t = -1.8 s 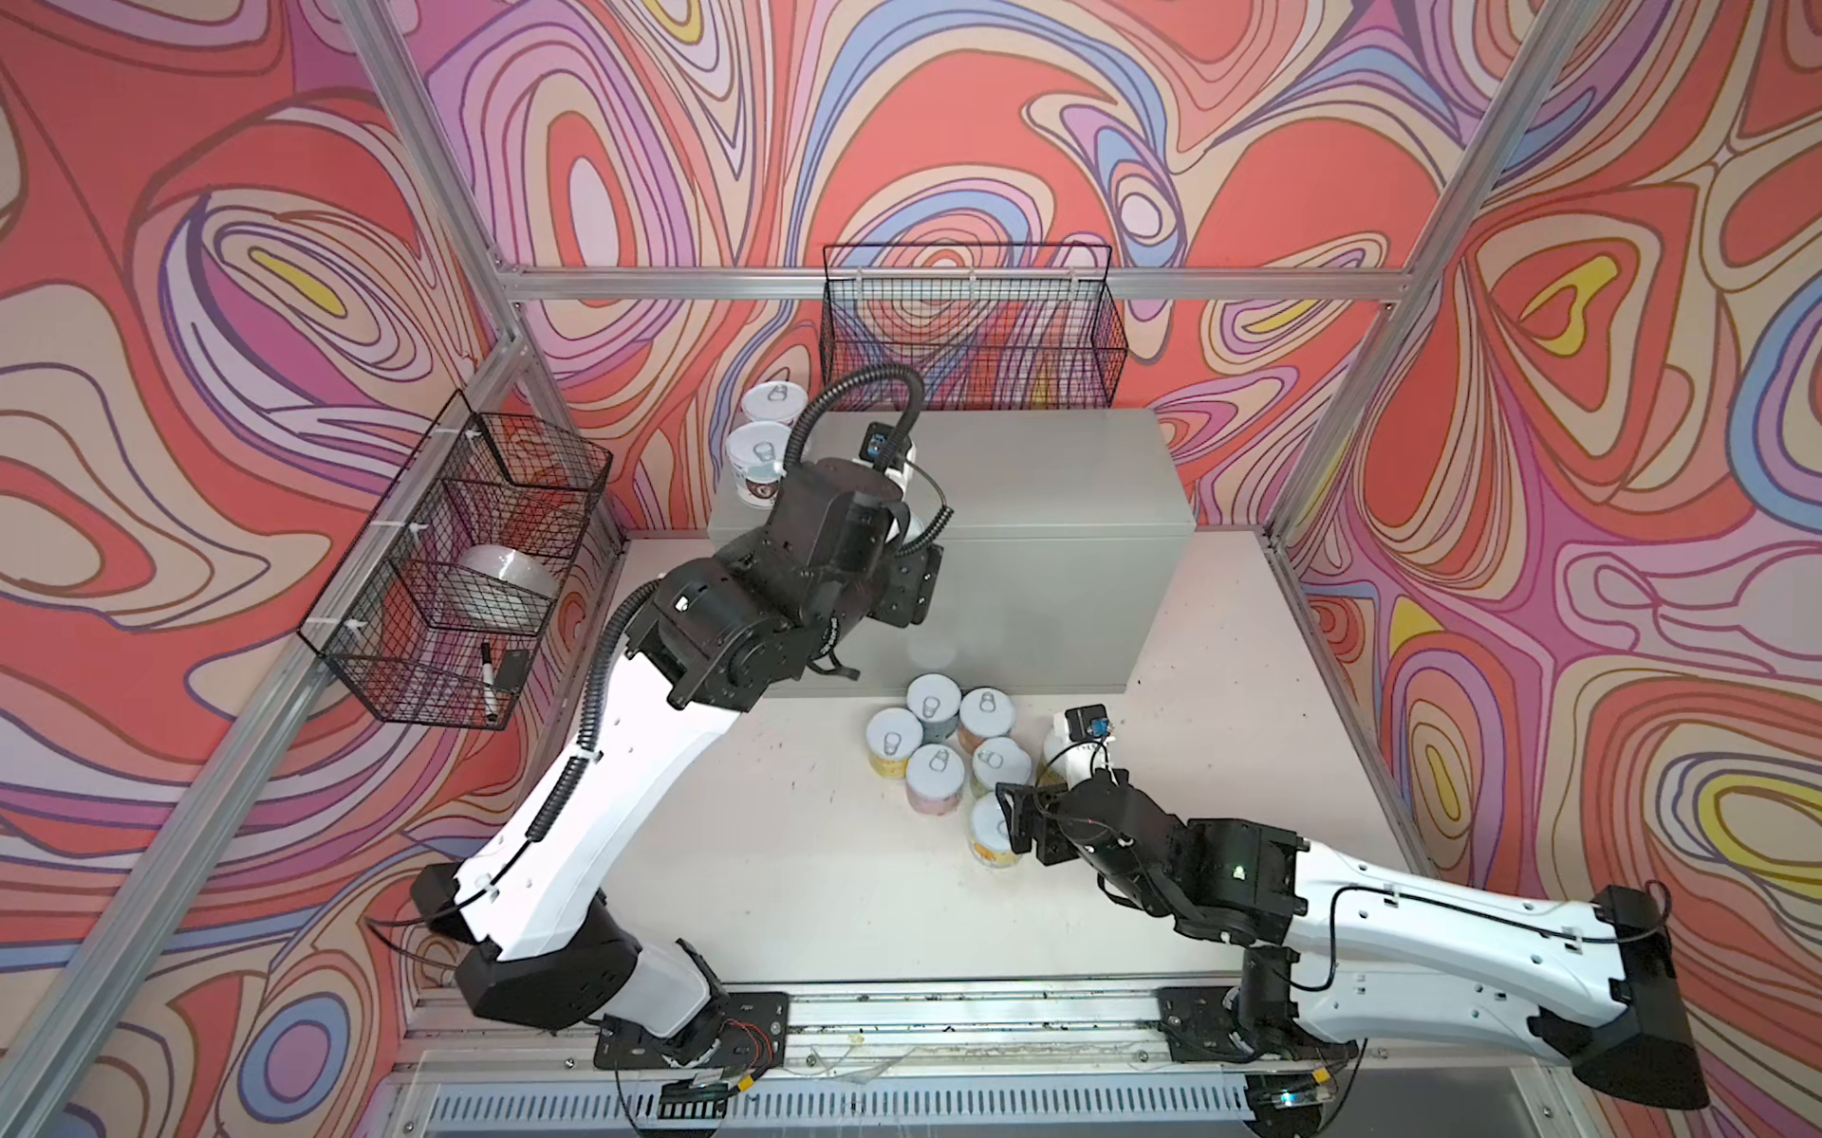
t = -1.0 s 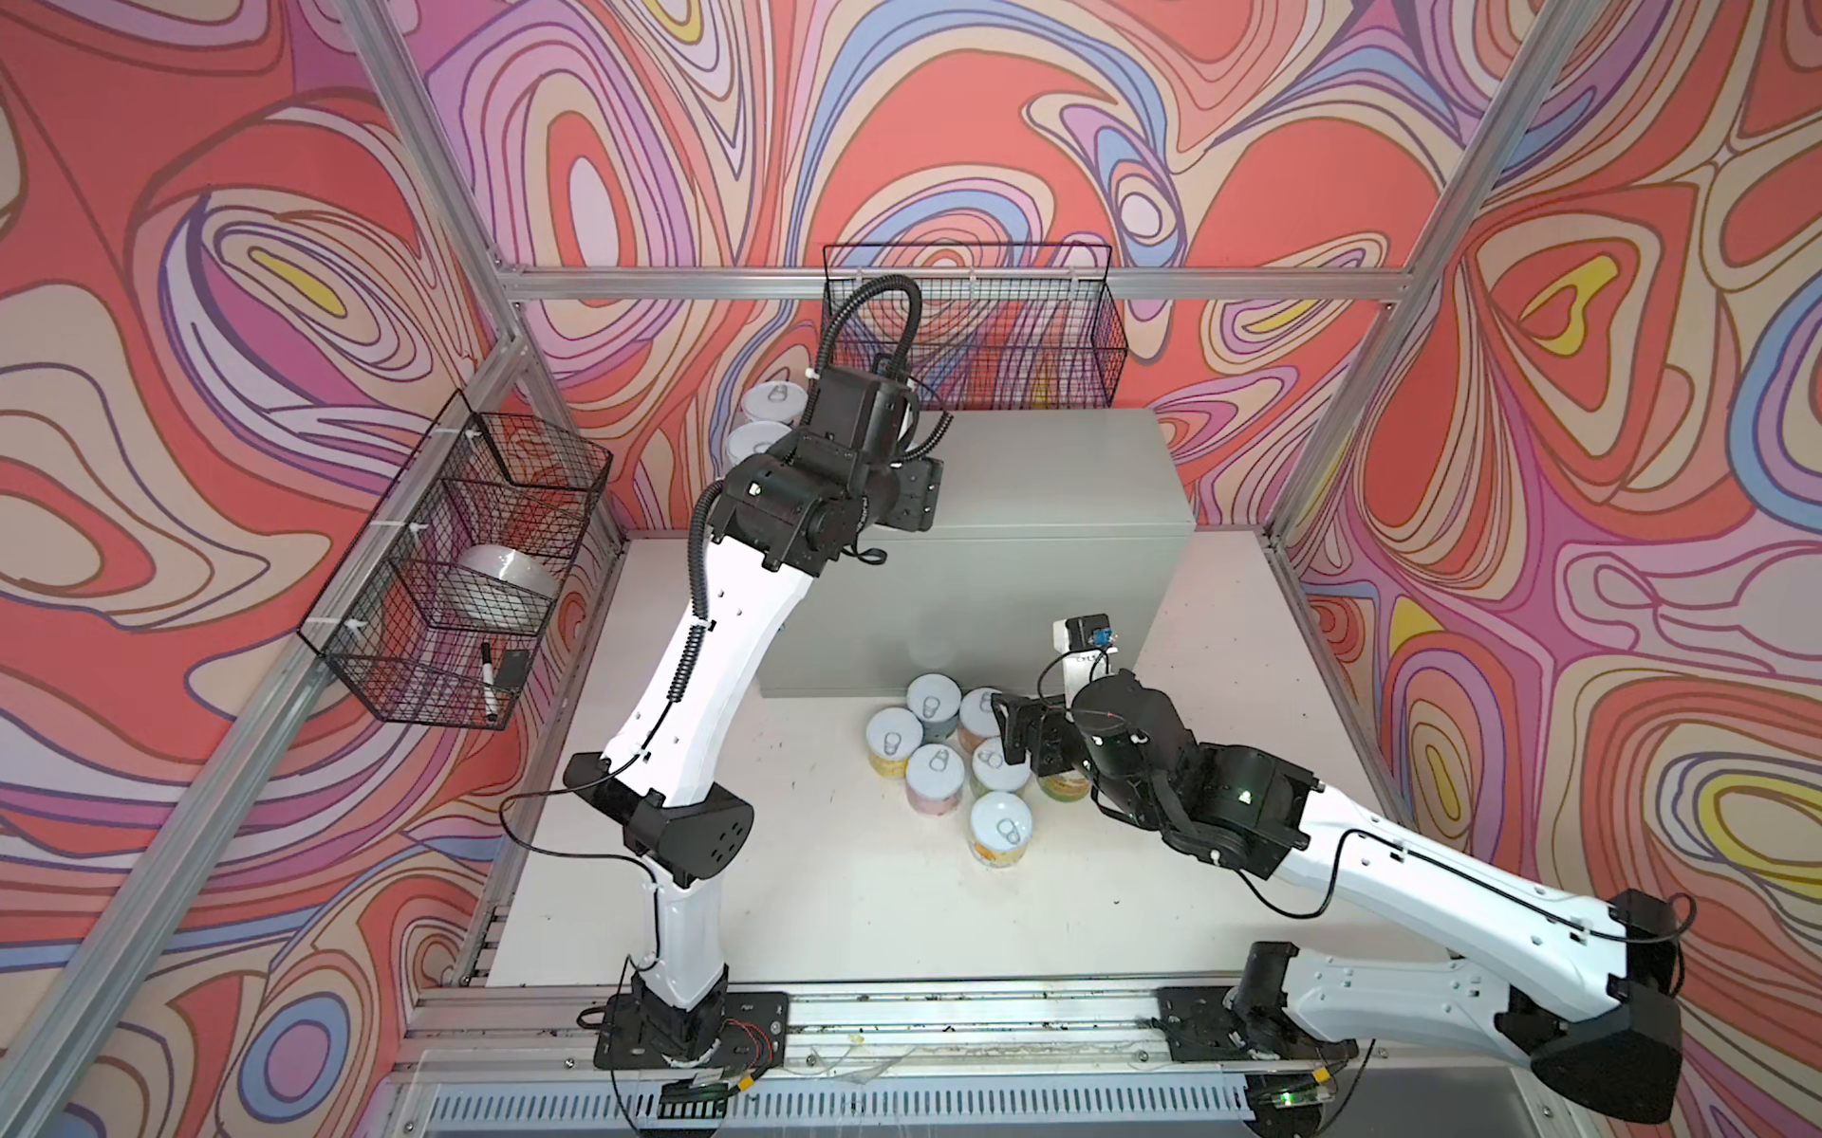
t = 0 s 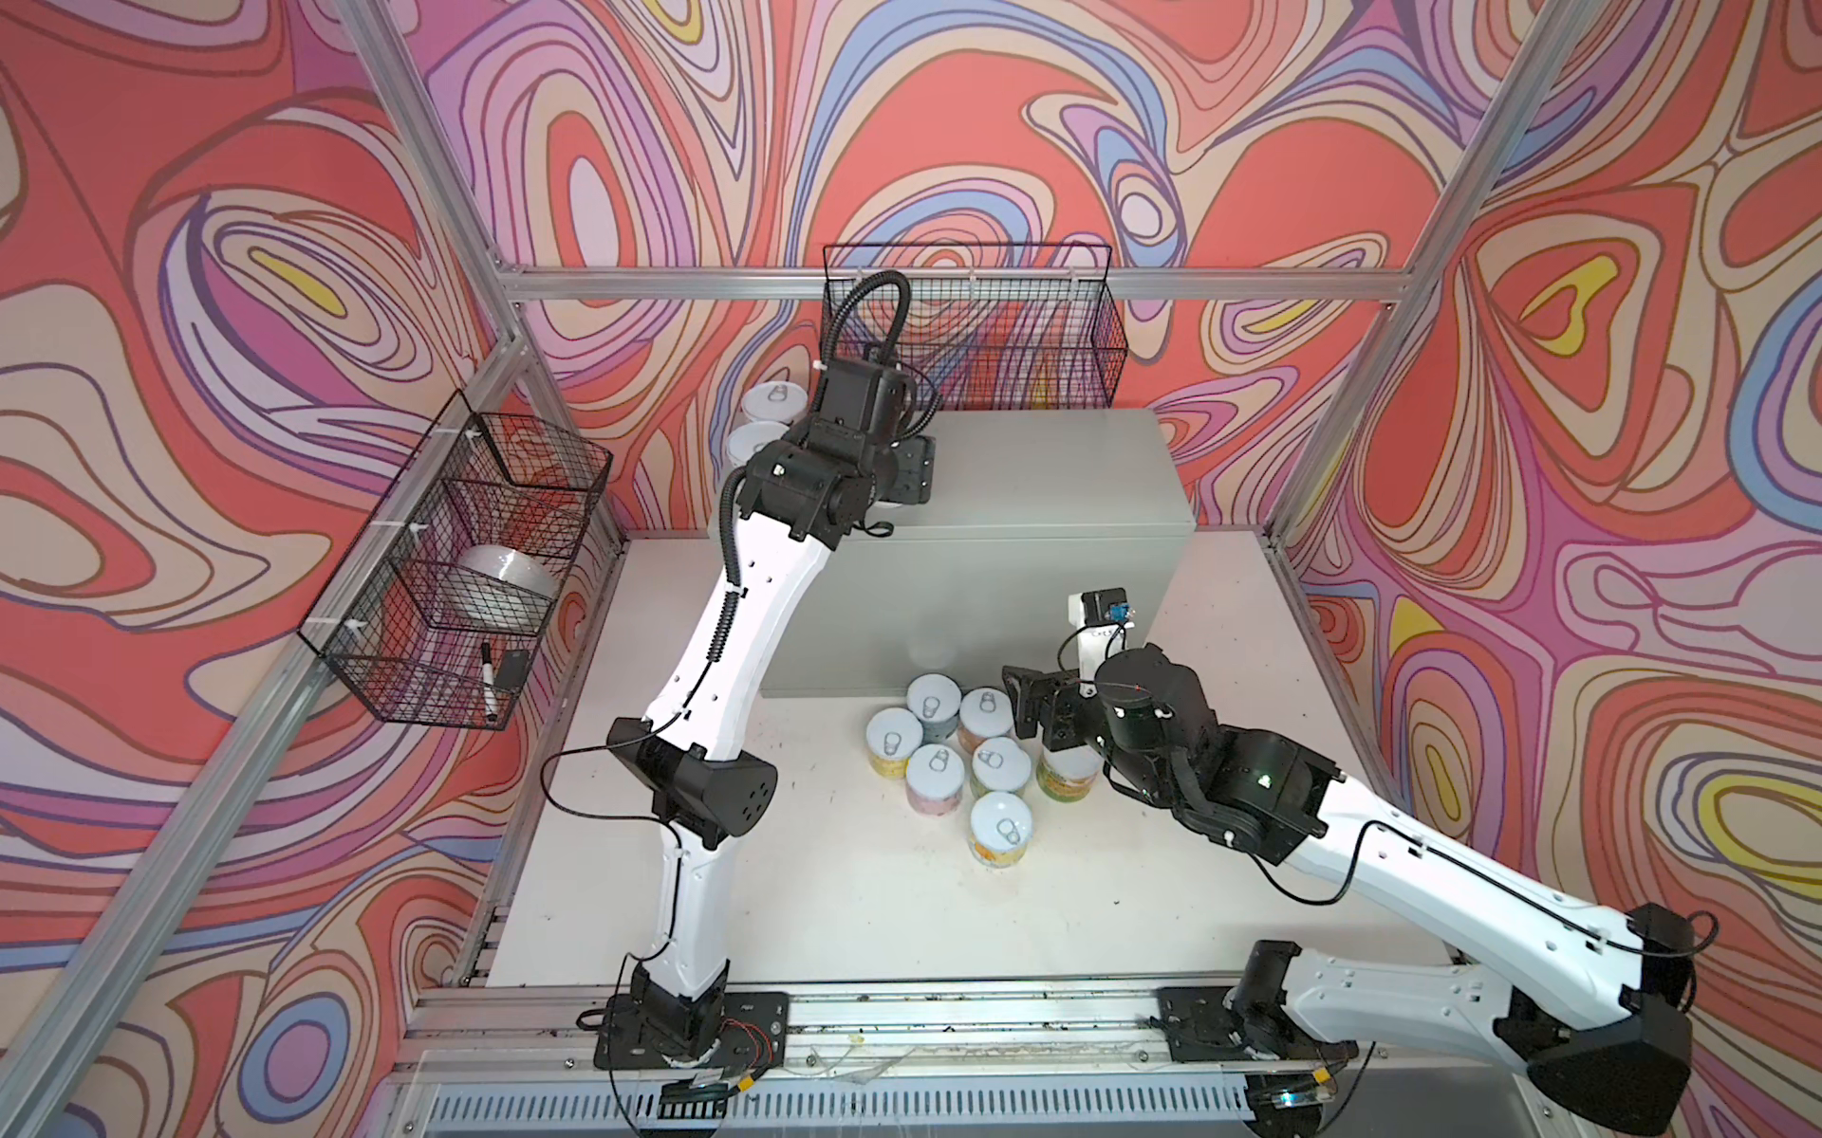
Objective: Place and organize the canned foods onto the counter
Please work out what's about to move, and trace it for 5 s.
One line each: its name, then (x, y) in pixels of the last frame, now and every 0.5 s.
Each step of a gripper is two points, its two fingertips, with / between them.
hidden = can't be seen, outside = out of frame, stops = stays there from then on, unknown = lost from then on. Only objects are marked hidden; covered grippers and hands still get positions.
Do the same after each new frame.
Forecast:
light blue can with brown picture: hidden (883, 472) (883, 469) (883, 467) (883, 464) (883, 464) (878, 452) (868, 438) (856, 428) stops
robot's left gripper: (862, 450)/(923, 457) (846, 436)/(923, 442) (837, 408)/(922, 411) (784, 361)/(883, 360) (761, 554)/(847, 558) (759, 658)/(836, 664) (767, 680)/(839, 685) (775, 679)/(845, 685) (781, 684)/(848, 689) (784, 689)/(850, 695) (783, 706)/(850, 709)
robot's right gripper: (1005, 671)/(1077, 658) (991, 667)/(1065, 652) (983, 645)/(1057, 628) (963, 578)/(1028, 556) (931, 519)/(980, 496) (888, 496)/(935, 474) (871, 474)/(910, 458) (858, 456)/(895, 442) (849, 443)/(887, 431) (844, 434)/(882, 423) (860, 443)/(902, 429)

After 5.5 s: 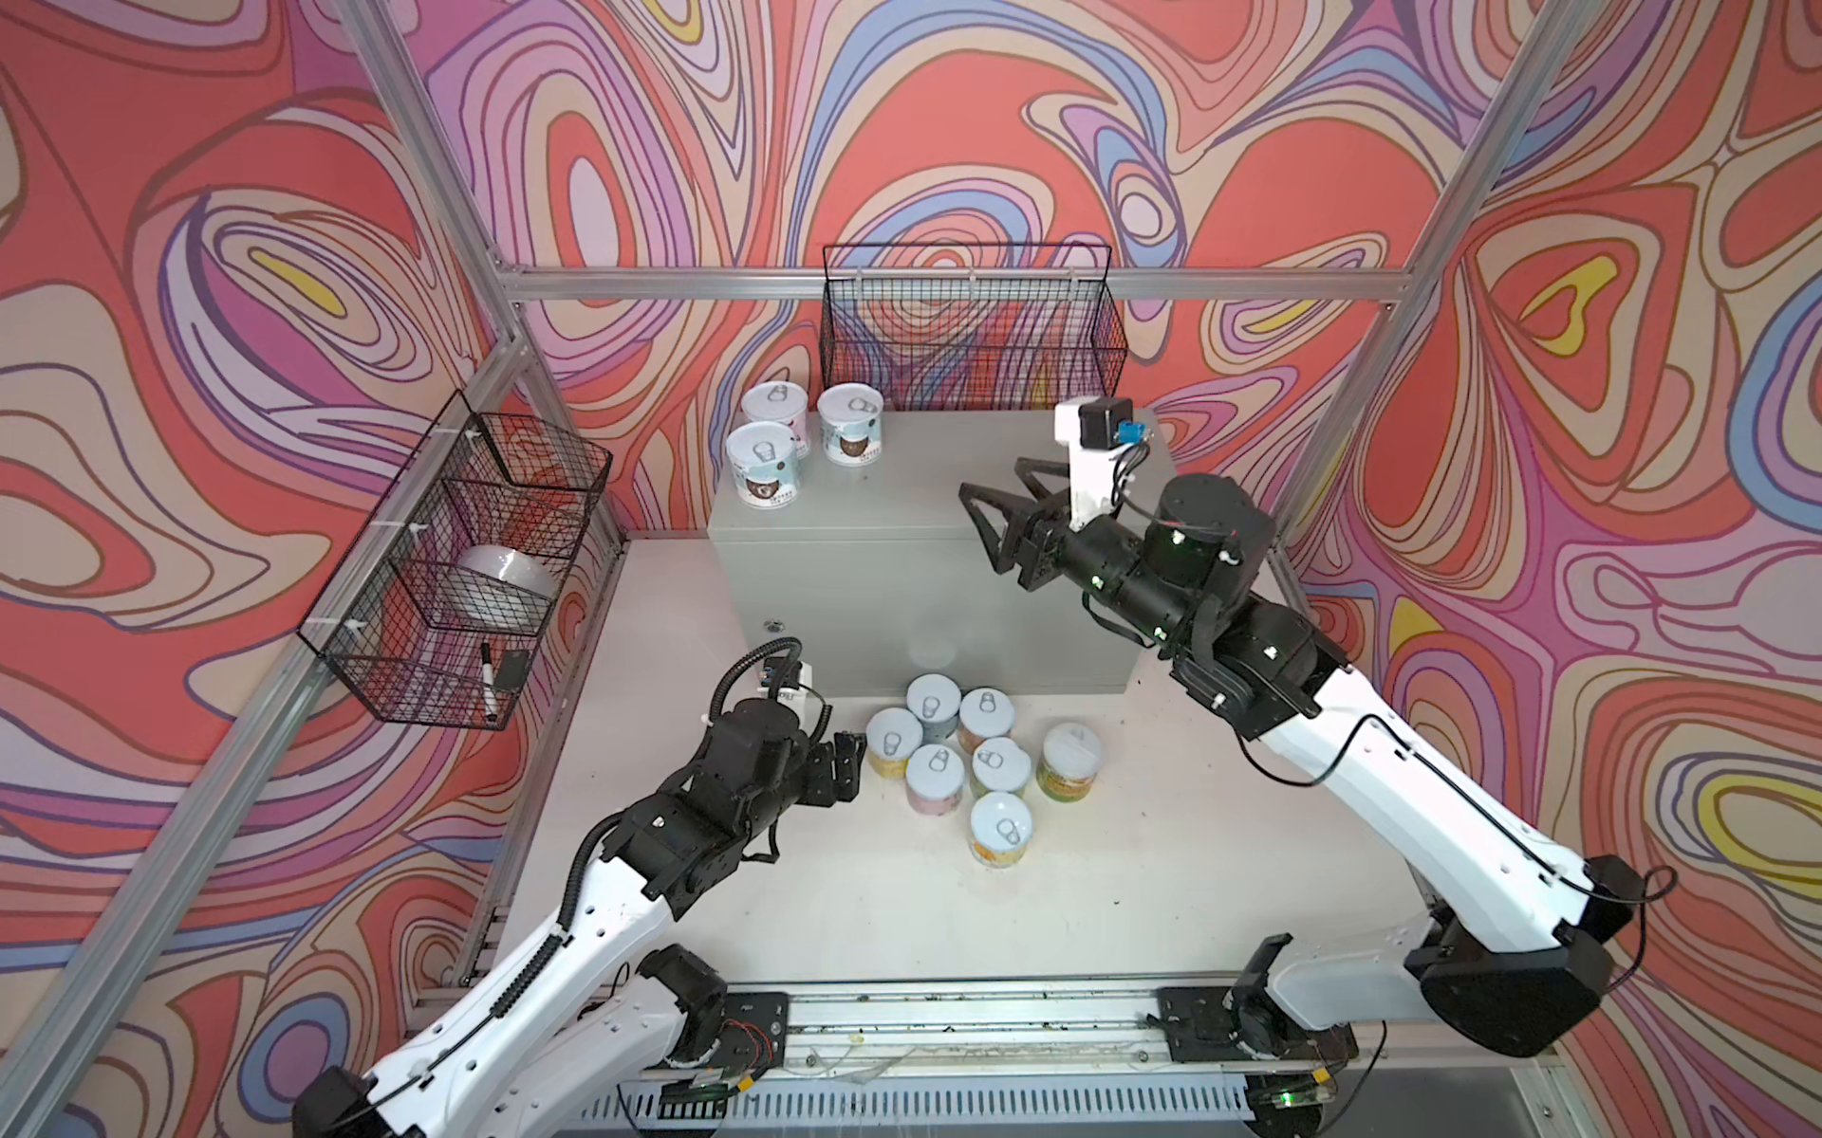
yellow can with orange fruit picture: (999, 828) (999, 828) (999, 828) (999, 828) (999, 828) (996, 828) (996, 828) (993, 822) (979, 750) (945, 558) (904, 485)
robot's left gripper: (800, 736)/(863, 740) (844, 805)/(907, 827) (828, 809)/(892, 827) (831, 816)/(894, 833) (839, 817)/(905, 834) (825, 810)/(895, 826) (824, 808)/(894, 824) (814, 807)/(884, 822) stops
robot's right gripper: (961, 490)/(1012, 467) (1020, 737)/(1079, 716) (1001, 835)/(1067, 811) (982, 849)/(1046, 826) (962, 846)/(1024, 823) (958, 837)/(1018, 817) (962, 830)/(1013, 814) (962, 838)/(1013, 819) (940, 776)/(995, 754) (904, 558)/(966, 533) (863, 515)/(918, 486)

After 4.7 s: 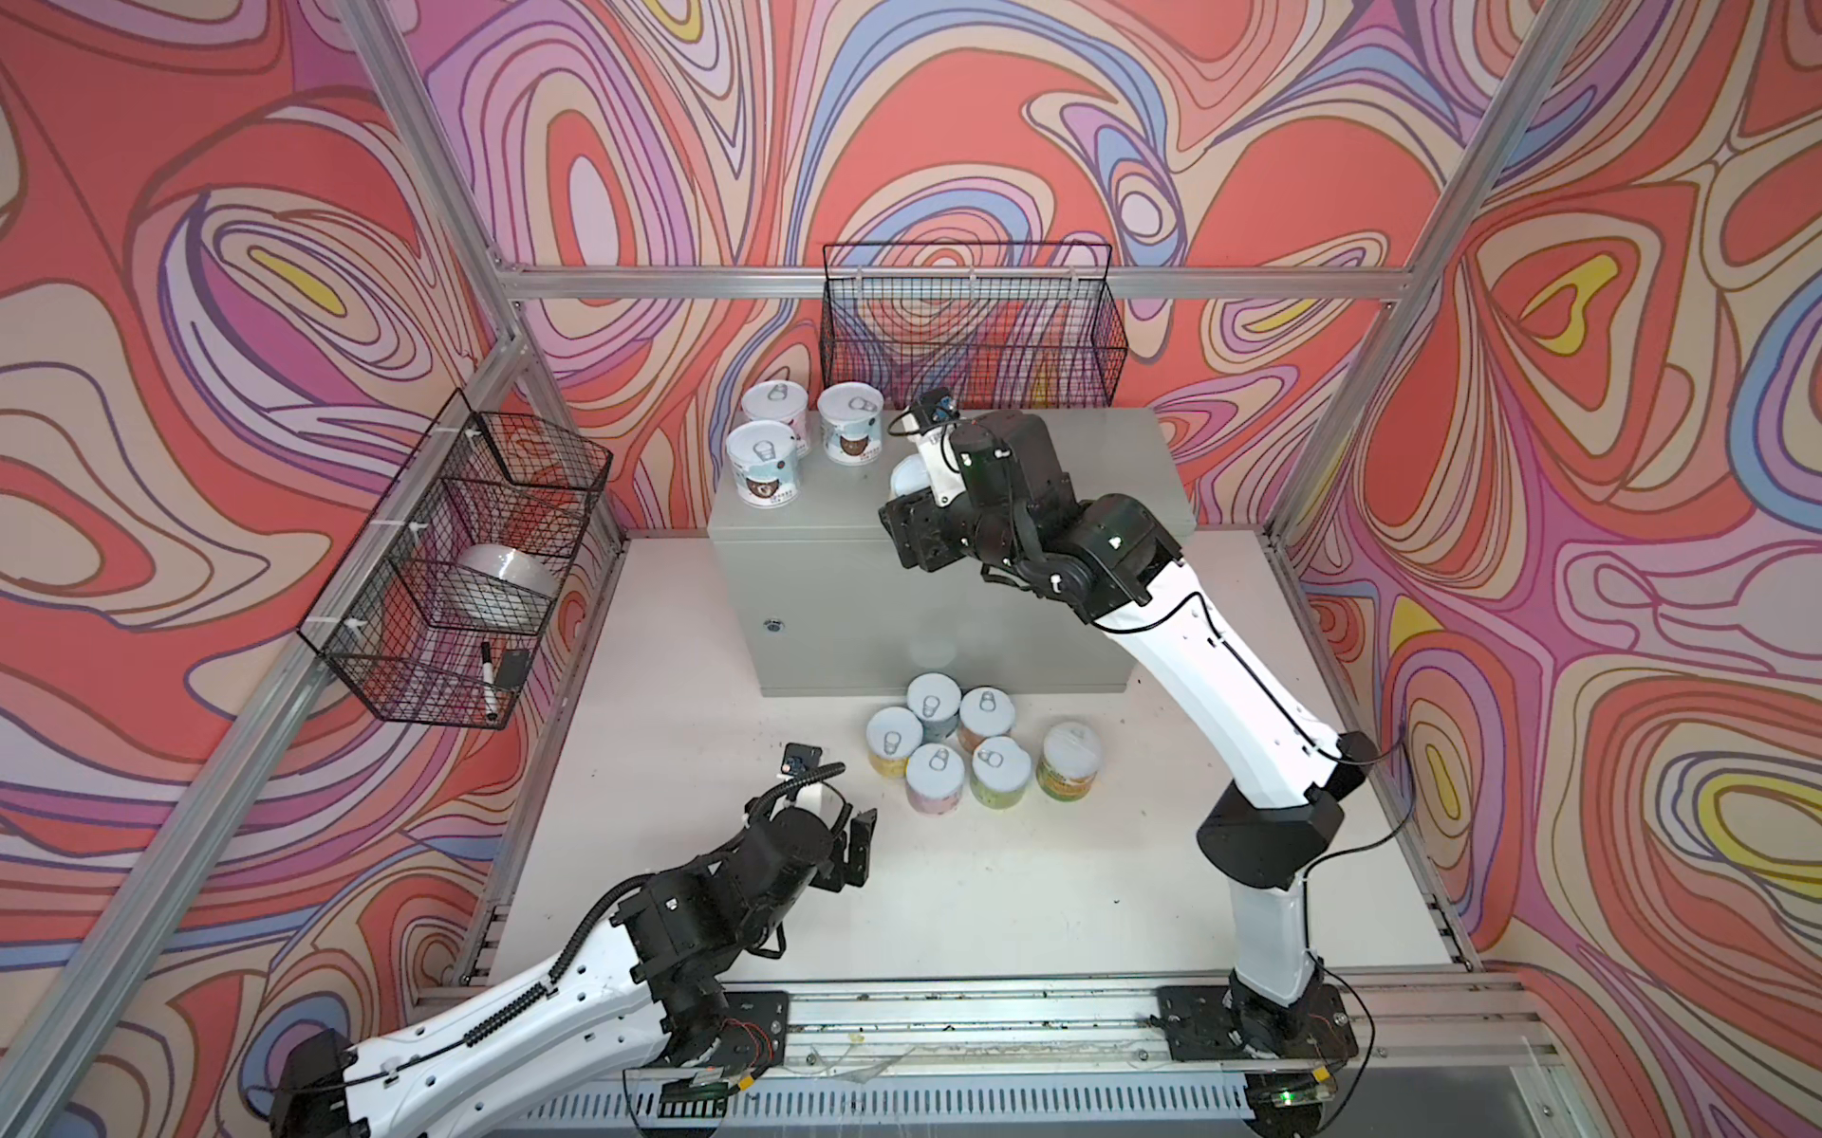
yellow can with orange fruit picture: (922, 495) (892, 479) (872, 473) (870, 478) (868, 481) (868, 481) (868, 481) (856, 477) (842, 471) stops
robot's right gripper: (884, 515)/(943, 489) (857, 494)/(912, 468) (838, 480)/(892, 457) (828, 472)/(891, 447) (816, 454)/(880, 430) (879, 439)/(922, 420) (888, 497)/(921, 479) (859, 504)/(888, 488) (843, 488)/(871, 474) (887, 509)/(929, 488) (975, 688)/(1026, 664)

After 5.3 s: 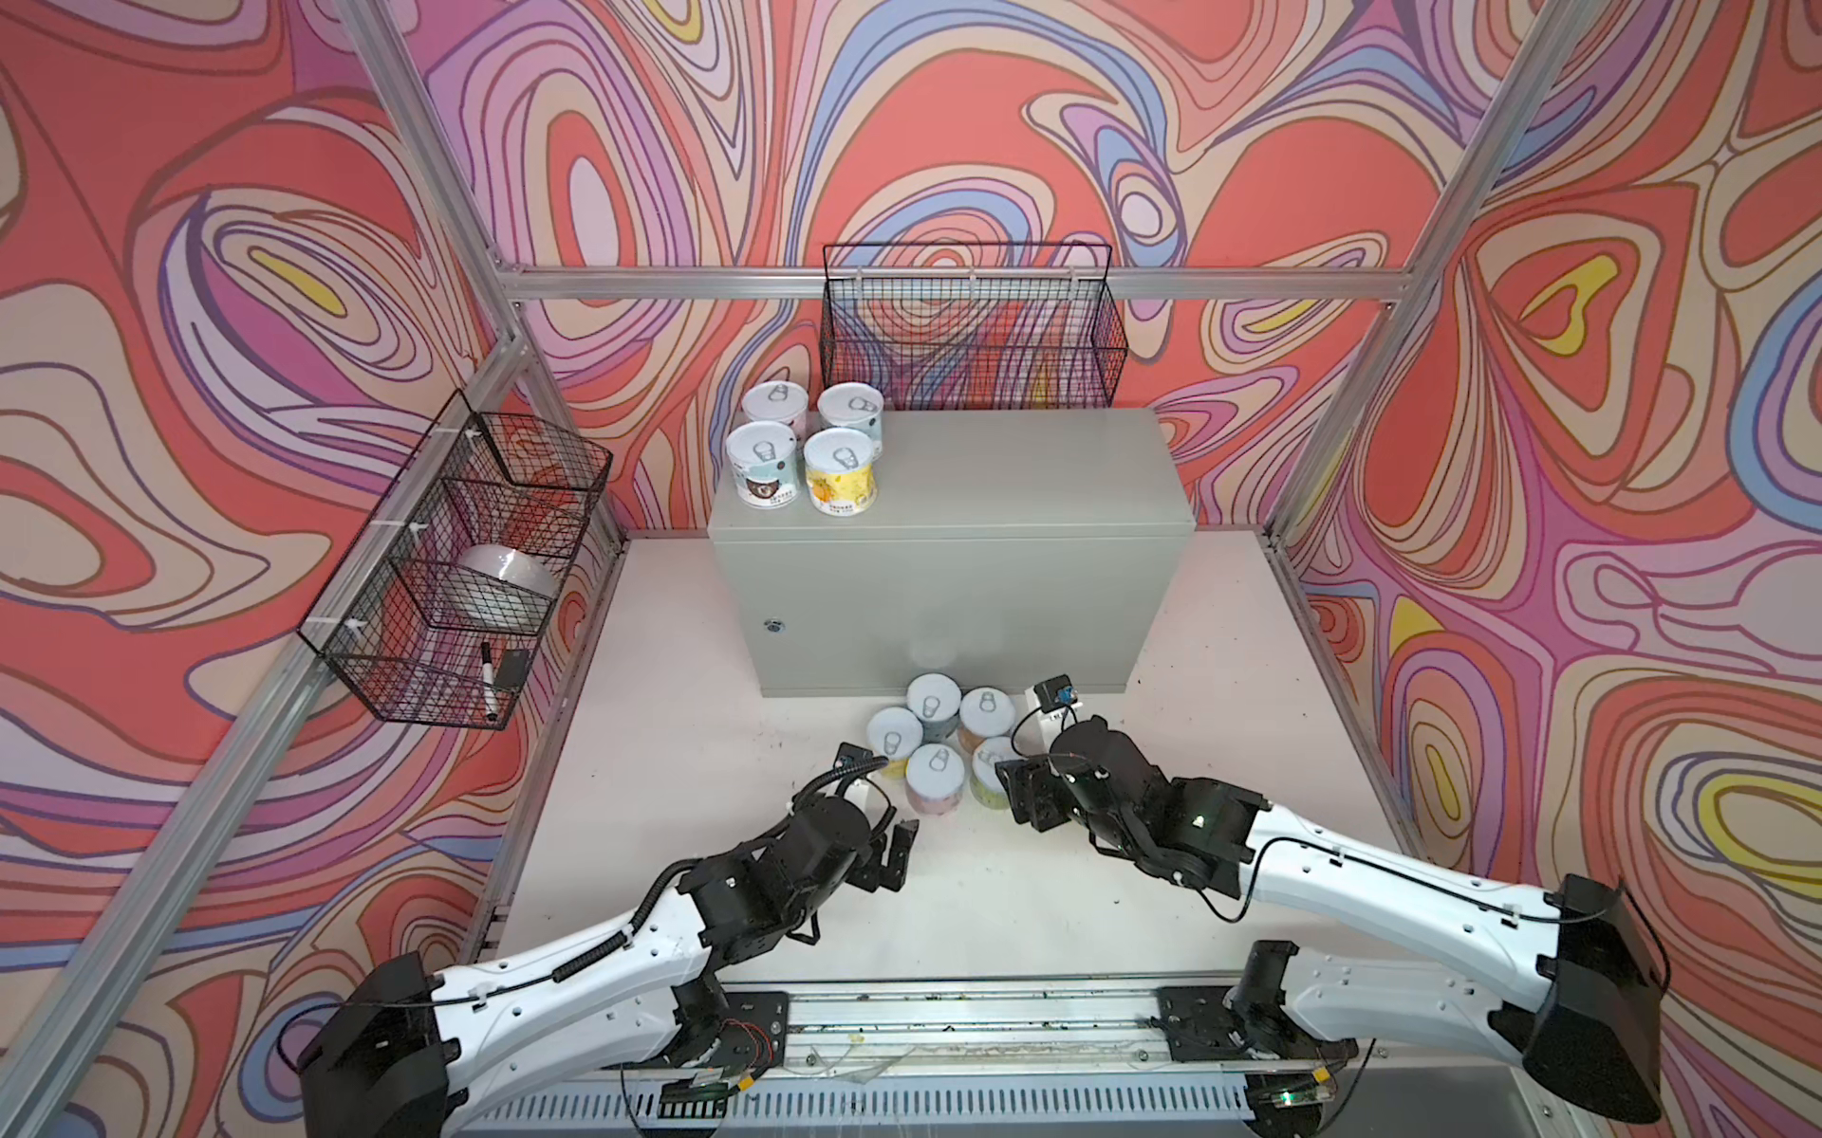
light green can: (1002, 771) (1002, 771) (1002, 771) (1002, 765) (999, 754) (1002, 753) (1018, 750) (1019, 697) (979, 580) (939, 498) (936, 474)
robot's right gripper: (997, 768)/(1048, 748) (992, 795)/(1045, 780) (980, 799)/(1035, 786) (973, 783)/(1027, 771) (971, 770)/(1018, 758) (972, 771)/(1018, 758) (986, 776)/(1033, 762) (989, 719)/(1039, 700) (949, 609)/(1006, 583) (912, 525)/(970, 500) (896, 487)/(951, 467)

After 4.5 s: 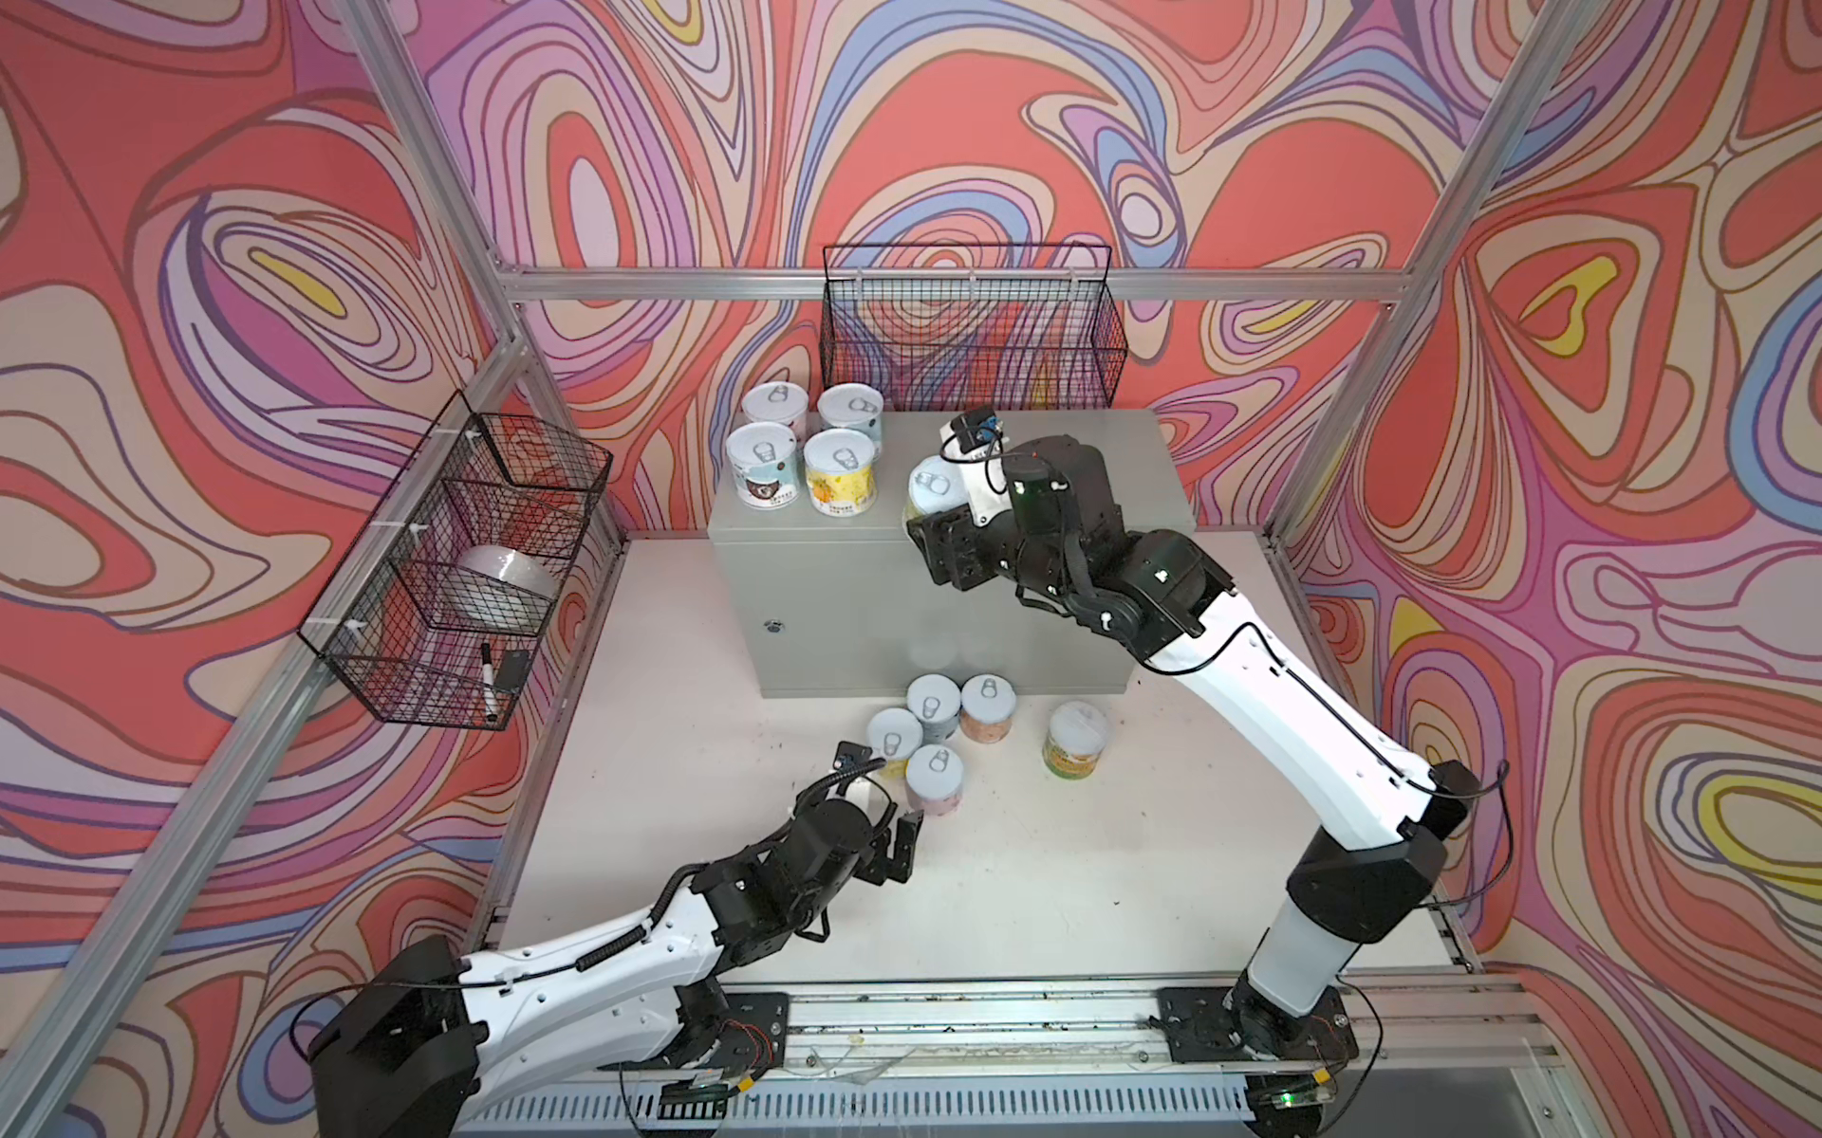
light green can: (939, 498) (936, 474) (934, 455) (933, 455) (931, 457) (931, 461) (931, 461) (931, 461) (911, 444) (917, 427) (918, 425)
robot's right gripper: (912, 525)/(970, 500) (896, 487)/(951, 467) (907, 475)/(963, 458) (908, 474)/(963, 457) (901, 460)/(962, 444) (913, 446)/(974, 430) (958, 459)/(1000, 446) (922, 484)/(958, 473) (906, 460)/(943, 451) (917, 436)/(958, 429) (916, 442)/(959, 434)

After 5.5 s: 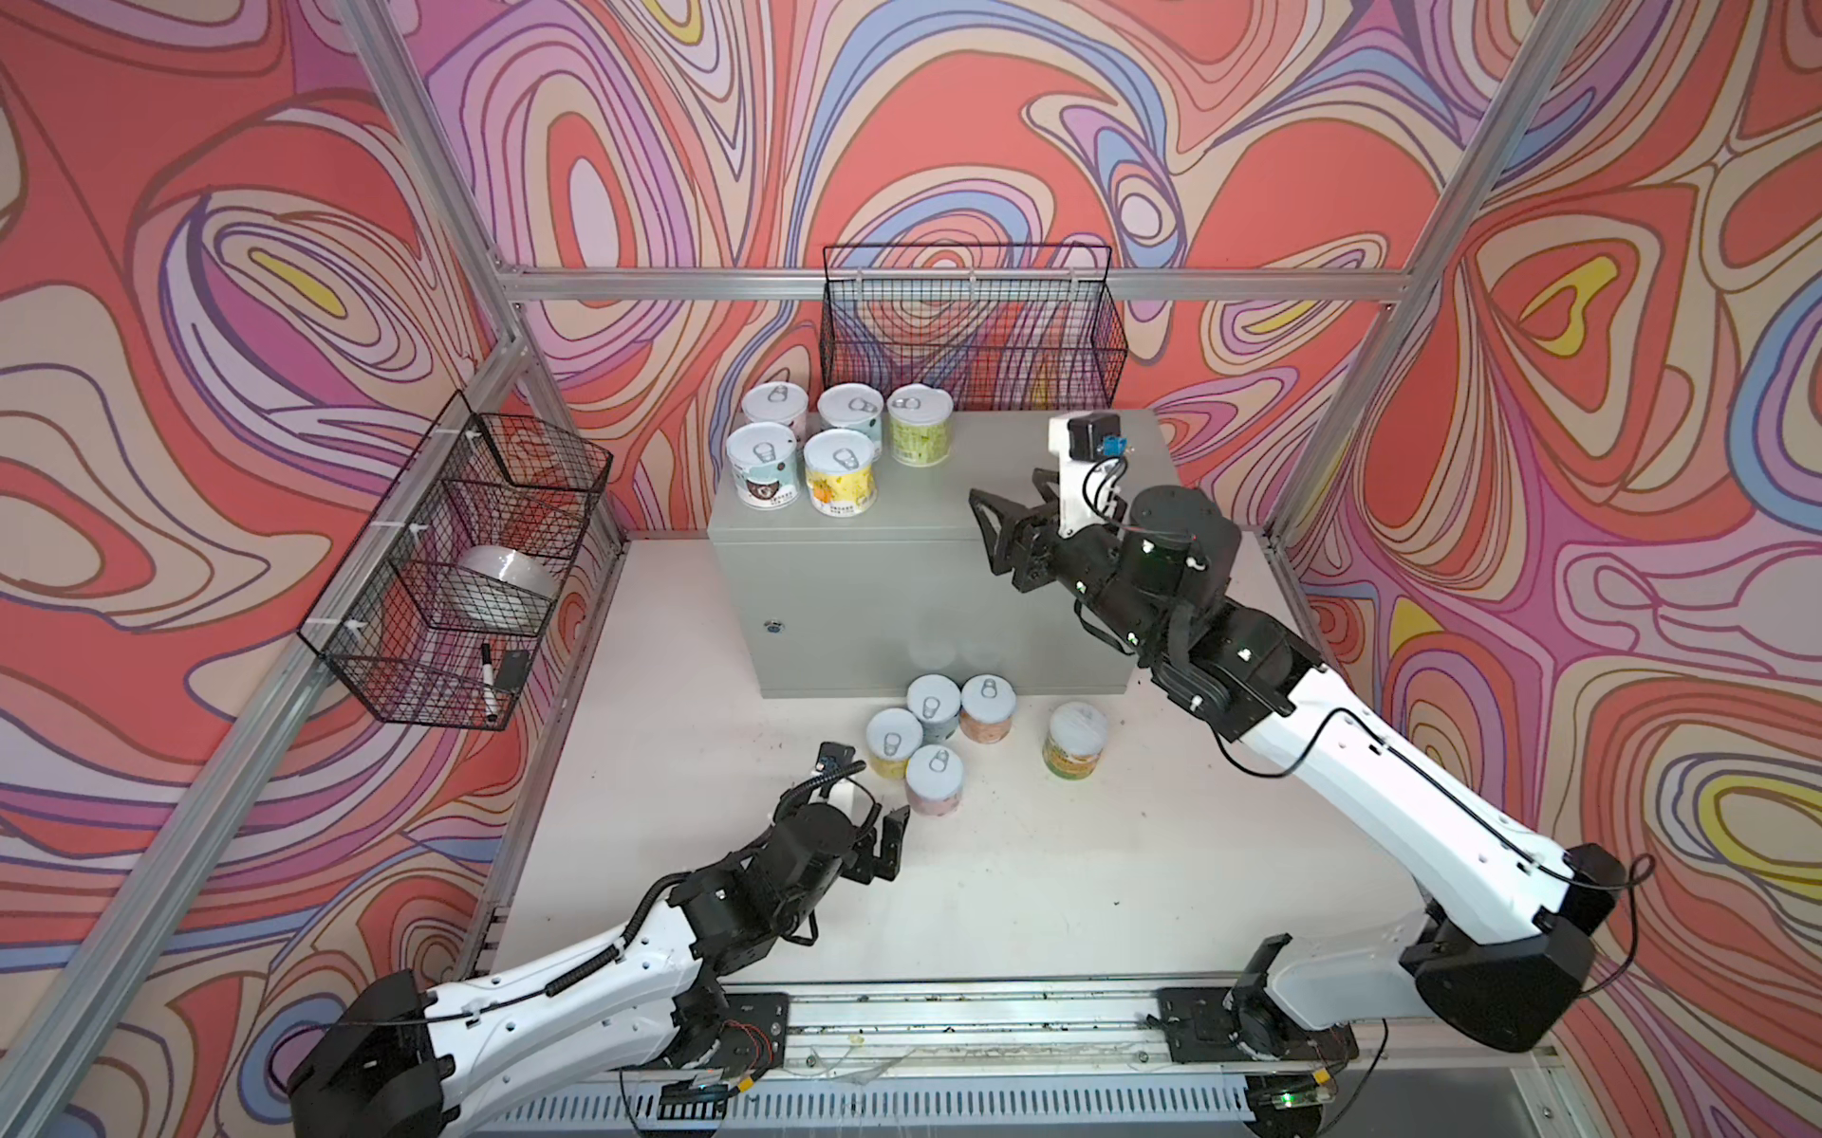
pink can: (934, 780) (934, 780) (934, 780) (934, 778) (936, 772) (931, 774) (925, 780) (914, 708) (928, 566) (954, 521) hidden
robot's left gripper: (836, 789)/(906, 809) (848, 801)/(916, 825) (878, 792)/(944, 812) (910, 767)/(977, 779) (907, 775)/(967, 783) (908, 775)/(953, 781) (890, 784)/(941, 795) (885, 696)/(945, 717) (898, 561)/(962, 584) (932, 494)/(996, 518) (915, 462)/(978, 481)
robot's right gripper: (971, 495)/(1029, 476) (1020, 691)/(1082, 679) (1046, 754)/(1104, 751) (1057, 757)/(1116, 756) (1057, 757)/(1116, 756) (1051, 757)/(1109, 756) (1042, 759)/(1099, 757) (1036, 759)/(1093, 757) (1031, 752)/(1088, 749) (1041, 707)/(1099, 705) (1053, 680)/(1114, 675)

